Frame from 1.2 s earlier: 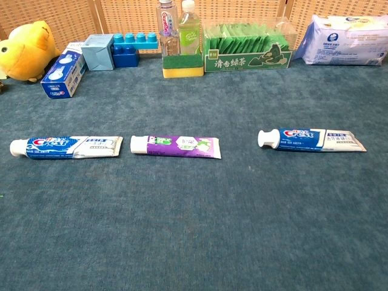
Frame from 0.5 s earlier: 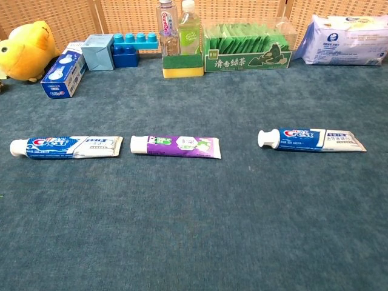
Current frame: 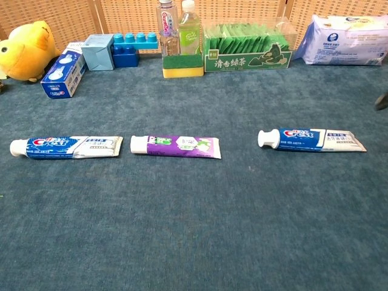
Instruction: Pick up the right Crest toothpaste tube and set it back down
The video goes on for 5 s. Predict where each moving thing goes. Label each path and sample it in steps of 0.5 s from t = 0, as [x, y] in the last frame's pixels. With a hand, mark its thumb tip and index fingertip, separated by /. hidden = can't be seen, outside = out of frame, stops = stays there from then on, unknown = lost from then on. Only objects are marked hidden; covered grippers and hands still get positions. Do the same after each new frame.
blue and white Crest toothpaste tube: [312, 140] [312, 140] [312, 140] [312, 140] [311, 141] [316, 138] [320, 132] [320, 128] [306, 139] [283, 145] [257, 151]
left robot hand: outside outside outside outside outside outside outside outside [13, 110]/[42, 69] [86, 129]/[120, 98] [141, 140]/[175, 111]
right robot hand: [387, 144]/[376, 108] [318, 150]/[307, 116] [296, 147]/[292, 119] [300, 151]/[300, 126] [302, 154]/[301, 129] [305, 150]/[298, 123] [300, 142]/[293, 111] [293, 138]/[285, 102] [279, 151]/[267, 113] [256, 157]/[245, 119] [231, 163]/[221, 124]

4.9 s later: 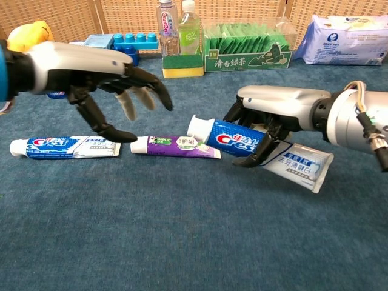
blue and white Crest toothpaste tube: [260, 150] [245, 155] [245, 150] [245, 145] [246, 142] [253, 137] [252, 134] [269, 127] [313, 124] [335, 129] [332, 132]
left robot hand: [135, 138]/[170, 109] [162, 148]/[195, 119] [161, 152]/[190, 126] [160, 155]/[187, 129] [158, 159]/[186, 132] [155, 166]/[182, 144] [152, 168]/[184, 143] [96, 106]/[135, 75] outside outside outside
right robot hand: [234, 162]/[224, 123] [219, 168]/[210, 127] [222, 163]/[214, 125] [224, 158]/[218, 123] [228, 155]/[224, 123] [233, 149]/[231, 118] [232, 145]/[230, 114] [249, 138]/[247, 107] [300, 129]/[291, 101] [333, 127]/[320, 101] [340, 125]/[329, 100]

